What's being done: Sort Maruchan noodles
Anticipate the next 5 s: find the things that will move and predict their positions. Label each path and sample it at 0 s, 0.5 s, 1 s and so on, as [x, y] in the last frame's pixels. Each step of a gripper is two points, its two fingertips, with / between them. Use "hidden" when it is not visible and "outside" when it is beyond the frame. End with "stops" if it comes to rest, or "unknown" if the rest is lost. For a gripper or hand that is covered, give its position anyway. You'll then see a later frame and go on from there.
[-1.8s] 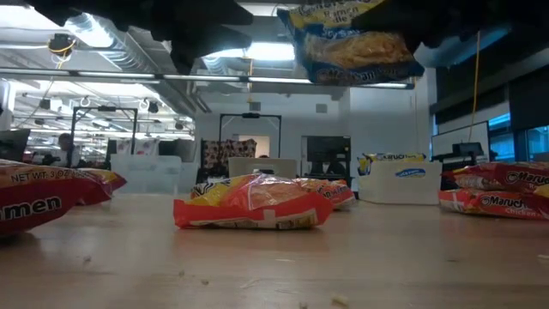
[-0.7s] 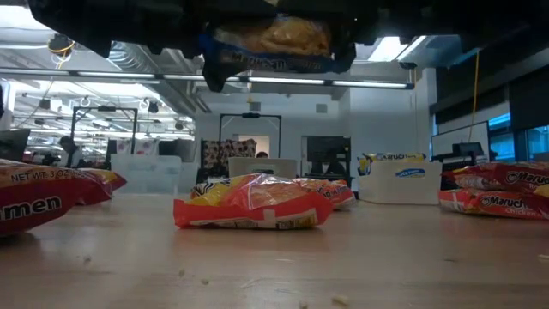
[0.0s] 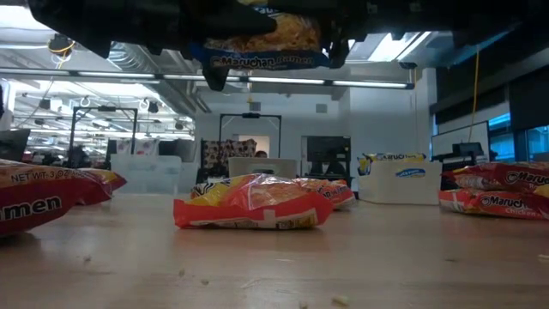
blue and yellow soy sauce ramen packet: [260, 34] [272, 91] [255, 117] [264, 88] [279, 56] [281, 50] [308, 54] [364, 76] [400, 108] [413, 138] [420, 160]
robot's left gripper: [278, 46]/[276, 29] [262, 83]/[260, 70] [264, 79]/[262, 71] [266, 41]/[265, 32] [272, 12]/[271, 3] [272, 13]/[272, 4] [256, 33]/[256, 16] [213, 73]/[214, 64] stops
robot's right gripper: [269, 1]/[270, 15] [294, 2]/[292, 39] [300, 24]/[298, 61] [335, 25]/[328, 59] [285, 29]/[285, 63] [279, 36]/[280, 47] [295, 39]/[296, 45] [365, 66]/[367, 67] [401, 104]/[402, 104] [413, 138]/[411, 137] [425, 163]/[422, 162]

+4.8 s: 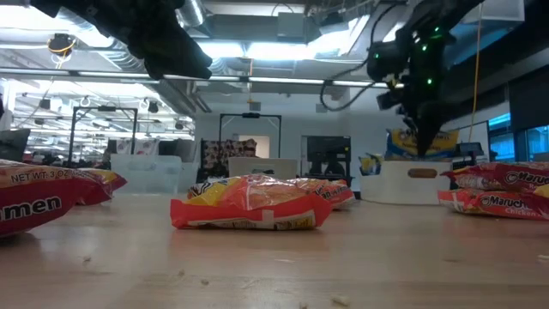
blue and yellow soy sauce ramen packet: [420, 156] [419, 166] [417, 174] stops
orange chicken ramen packet: [251, 203] [251, 203] [251, 203] [251, 203] [251, 203] [251, 203] [251, 203] [248, 203] [263, 196] [267, 200] [267, 202]
robot's left gripper: [212, 75]/[212, 65] [212, 75]/[212, 65] [212, 75]/[212, 65] [212, 75]/[211, 65] [225, 76]/[225, 65] [235, 122]/[234, 114] [191, 162]/[183, 154] [184, 219]/[180, 215] [220, 197]/[223, 193] [217, 153]/[217, 142] [221, 170]/[225, 144]
robot's right gripper: [421, 154]/[418, 153] [424, 172]/[421, 171] [417, 162]/[409, 155] [410, 147]/[406, 138] [379, 109]/[377, 113] [350, 89]/[339, 110] [325, 136]/[322, 154] [304, 181]/[304, 191] [282, 181]/[280, 194] [302, 162]/[296, 170] [315, 169]/[314, 167]

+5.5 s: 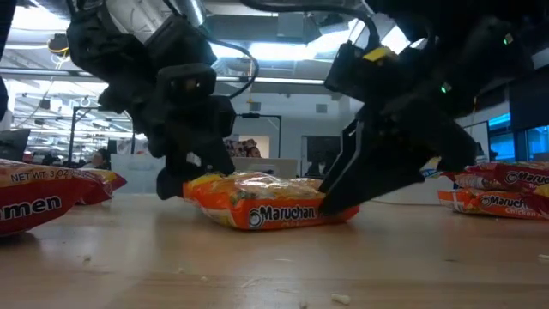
orange chicken ramen packet: [270, 200] [270, 197] [277, 198] [282, 199] [277, 190] [260, 149] [253, 127] [255, 129] [263, 133] [276, 138] [300, 114]
robot's left gripper: [222, 210]/[232, 175] [256, 207]/[265, 157] [255, 202]/[257, 175] [254, 200]/[254, 185] [252, 190]/[252, 190] [238, 101]/[238, 101] [224, 101]/[224, 101] [229, 103]/[229, 103] [232, 106]/[232, 106] [218, 74]/[213, 65] [212, 94]/[211, 87]
robot's right gripper: [323, 212]/[320, 202] [323, 220]/[319, 208] [328, 194]/[323, 188] [332, 130]/[326, 137] [332, 127]/[325, 135] [325, 85]/[322, 99] [287, 81]/[289, 115] [257, 97]/[256, 141] [257, 122]/[257, 132] [264, 144]/[264, 147] [311, 107]/[311, 107]

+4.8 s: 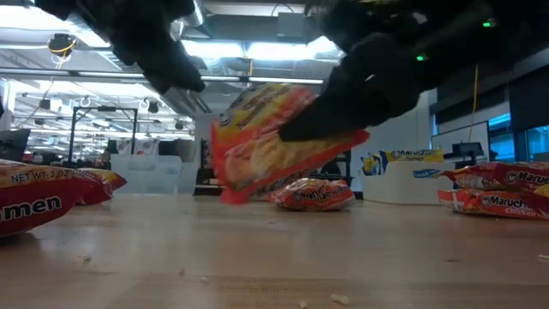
orange chicken ramen packet: [284, 141] [324, 75] [313, 29] [298, 18] [286, 14] [278, 22] [263, 42] [252, 63] [251, 67] [252, 68] [247, 52]
robot's left gripper: [203, 89]/[200, 81] [240, 80]/[242, 61] [266, 67]/[268, 32] [282, 49]/[283, 11] [283, 38]/[284, 20] [272, 43]/[271, 31] [255, 77]/[251, 75] [250, 89]/[247, 87] [248, 93]/[246, 90] [248, 93]/[247, 90] [233, 73]/[231, 68]
robot's right gripper: [281, 135]/[282, 135] [323, 74]/[323, 75] [310, 29]/[311, 31] [293, 7]/[294, 11] outside/[288, 2] outside/[312, 13] outside/[295, 1] [243, 20]/[253, 52] [247, 70]/[255, 85] [252, 79]/[253, 81] [250, 69]/[251, 70]

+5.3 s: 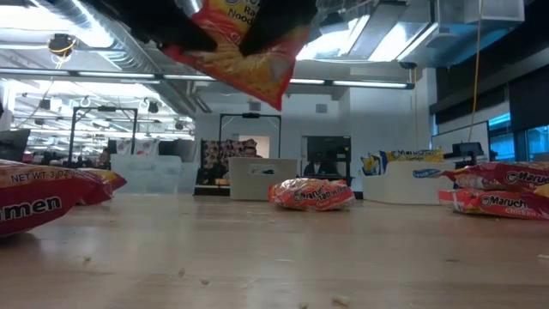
orange chicken ramen packet: [244, 43] [256, 44] [263, 64] [265, 102] [266, 137] [267, 144] [267, 140] [270, 153] [273, 168] [274, 175] [273, 176]
robot's left gripper: [217, 53]/[213, 47] [207, 34]/[205, 26] [185, 60]/[184, 51] [185, 88]/[182, 86] [186, 88]/[184, 86] [187, 87]/[185, 84] [188, 86]/[187, 84] [188, 86]/[187, 84] [190, 83]/[189, 81] stops
robot's right gripper: [250, 59]/[251, 60] [261, 57]/[261, 58] [267, 80]/[268, 80] [263, 112]/[264, 112] [266, 141]/[267, 141] [267, 147]/[268, 147] [268, 141]/[269, 141] [272, 156]/[272, 156] [273, 167]/[274, 167] [275, 176]/[276, 175] [273, 160]/[278, 156]

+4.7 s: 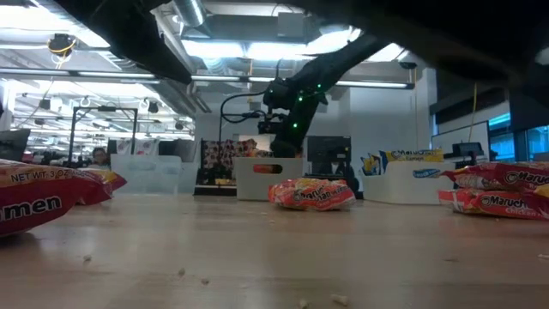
crumpled orange ramen packet: [311, 194] [311, 194] [311, 194] [311, 194] [311, 194] [306, 196] [298, 198] [300, 198] [299, 195] [295, 191] [293, 194]
robot's left gripper: [192, 81]/[191, 79] [191, 82]/[190, 79] [196, 76]/[194, 71] [208, 104]/[210, 93] [235, 150]/[247, 141] [241, 163]/[254, 155] [250, 162]/[261, 143] [262, 195]/[278, 166] [272, 213]/[290, 182] [287, 191]/[301, 151] [289, 205]/[303, 174]
robot's right gripper: [274, 176]/[277, 173] [274, 160]/[278, 155] [293, 112]/[296, 115] [337, 143]/[337, 139] [308, 152]/[319, 153] [313, 192]/[323, 190] [319, 194]/[315, 189] [337, 147]/[328, 146] [349, 208]/[342, 200] [346, 212]/[339, 203] [336, 208]/[332, 200]

